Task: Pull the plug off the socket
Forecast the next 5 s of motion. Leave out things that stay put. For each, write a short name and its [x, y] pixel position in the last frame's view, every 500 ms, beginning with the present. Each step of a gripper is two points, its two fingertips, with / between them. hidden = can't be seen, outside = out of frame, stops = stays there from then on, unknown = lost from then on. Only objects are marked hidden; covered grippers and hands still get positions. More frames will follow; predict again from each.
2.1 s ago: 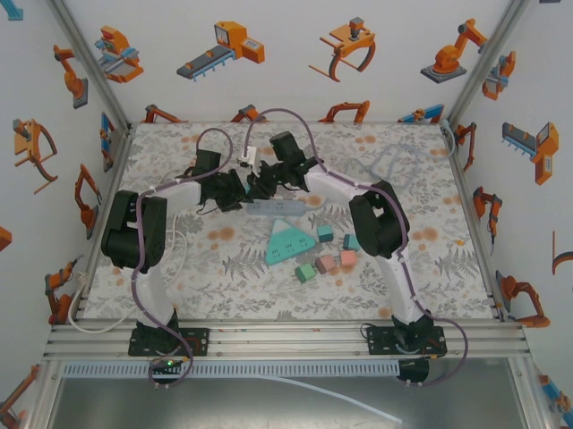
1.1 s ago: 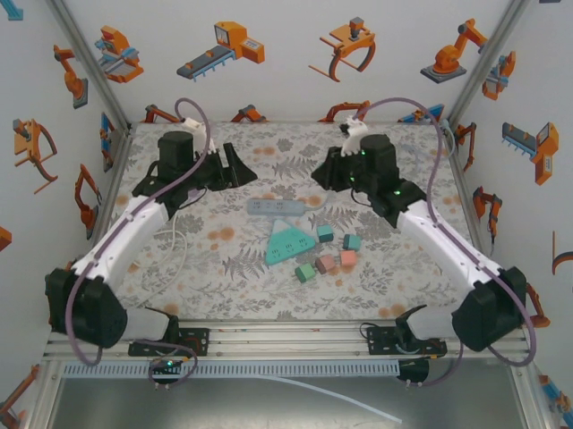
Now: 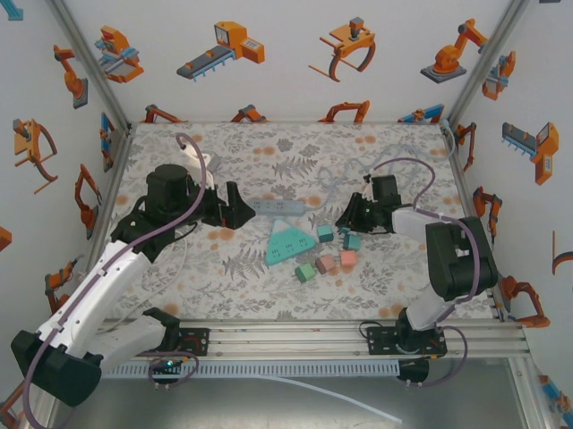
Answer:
purple power strip: [202, 176] [202, 176] [202, 176] [202, 176] [203, 187] [217, 206] [233, 225] [244, 237] stops
pink plug: hidden hidden hidden [188, 178] [187, 190] [200, 207] [215, 224] [225, 234] stops
robot's left gripper: [225, 189]/[251, 196] [197, 187]/[229, 188] [178, 139]/[210, 142] [194, 158]/[216, 164] [203, 169]/[216, 173] [240, 205]/[250, 214] [251, 224]/[260, 235] [255, 216]/[267, 231] [230, 180]/[251, 194] [180, 229]/[203, 220] [192, 253]/[204, 239]
robot's right gripper: [342, 211]/[349, 214] [353, 215]/[366, 220] [348, 201]/[369, 201] [344, 212]/[368, 209] [343, 207]/[368, 203] [335, 207]/[362, 198] [339, 209]/[365, 200] [338, 210]/[364, 201] [313, 219]/[330, 198] [270, 215]/[268, 190] [239, 228]/[230, 208]

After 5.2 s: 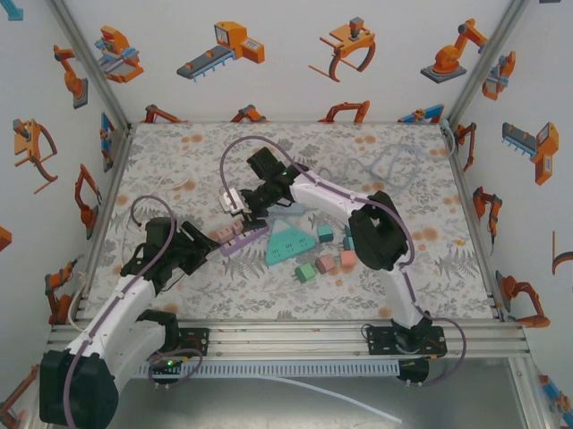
purple power strip: [244, 236] [244, 236] [245, 236] [246, 236] [248, 235] [250, 233] [252, 231] [252, 230] [251, 227] [253, 225] [255, 224]
pink plug: [240, 226] [240, 227] [241, 227] [241, 227] [243, 225] [246, 223] [248, 221] [248, 219] [247, 214] [243, 209] [243, 200]
pink plug: [225, 234] [225, 234] [226, 234] [226, 234] [228, 232] [231, 229] [233, 226] [233, 223] [232, 219] stops
robot's left gripper: [196, 247]/[206, 235] [199, 248]/[208, 238] [203, 246]/[211, 237] [205, 245]/[213, 237] [205, 243]/[212, 236] [214, 236]/[221, 230] [213, 232]/[221, 226] [215, 230]/[222, 224] [214, 225]/[221, 220] [217, 222]/[222, 218] [218, 222]/[224, 217]
robot's right gripper: [234, 231]/[226, 214] [234, 234]/[229, 224] [233, 233]/[229, 224] [232, 232]/[229, 223] [233, 232]/[230, 223] [237, 226]/[234, 217] [235, 218]/[233, 210] [236, 221]/[234, 212] [236, 213]/[236, 205] [234, 212]/[234, 203] [233, 204]/[234, 194]

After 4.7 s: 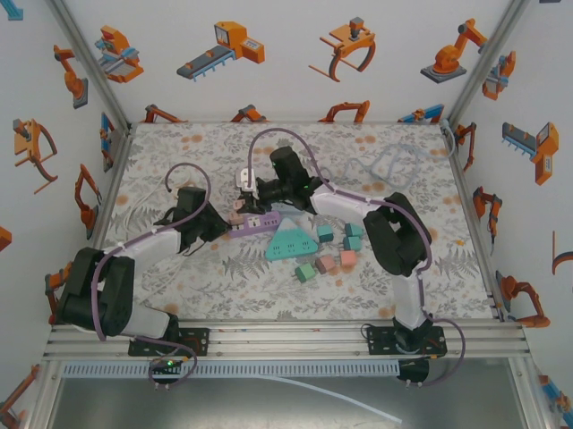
pink plug: [241, 206] [250, 195] [287, 193] [334, 236] [337, 264] [339, 278] [344, 282] stops
robot's left gripper: [218, 221]/[224, 218] [217, 226]/[226, 220] [211, 231]/[226, 223] [211, 207]/[230, 209] [226, 213]/[244, 224] [224, 212]/[242, 220] [207, 212]/[228, 215] [195, 221]/[217, 218] [187, 227]/[207, 219] [195, 229]/[213, 220] [207, 227]/[219, 219]
robot's right gripper: [232, 207]/[232, 197] [240, 186]/[243, 177] [286, 165]/[295, 163] [343, 222]/[351, 224] [344, 257]/[351, 262] [345, 260]/[356, 268] [352, 240]/[367, 246] [303, 211]/[313, 195] [246, 228]/[241, 207] [233, 235]/[228, 221] [229, 231]/[226, 223]

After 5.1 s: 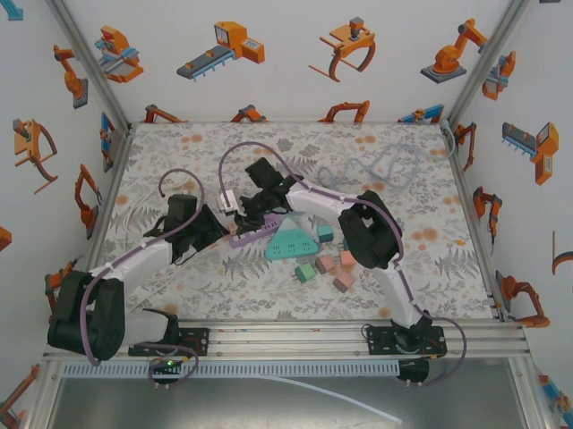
pink plug: [237, 228] [237, 228] [237, 226] [234, 220] [239, 205] [284, 224] [307, 270] [318, 287] stops
robot's left gripper: [208, 227]/[220, 220] [212, 228]/[221, 221] [212, 229]/[221, 223] [214, 229]/[223, 223] [210, 227]/[221, 221] [229, 209]/[244, 212] [267, 236]/[280, 266] [283, 243]/[290, 275] [281, 235]/[291, 267] [249, 213]/[272, 239] [154, 207]/[188, 204]
robot's right gripper: [229, 231]/[226, 223] [228, 230]/[226, 221] [228, 230]/[226, 222] [224, 227]/[222, 218] [228, 205]/[230, 196] [283, 205]/[290, 202] [306, 260]/[313, 260] [313, 272]/[321, 273] [317, 271]/[332, 274] [339, 222]/[365, 225] [399, 198]/[431, 209]

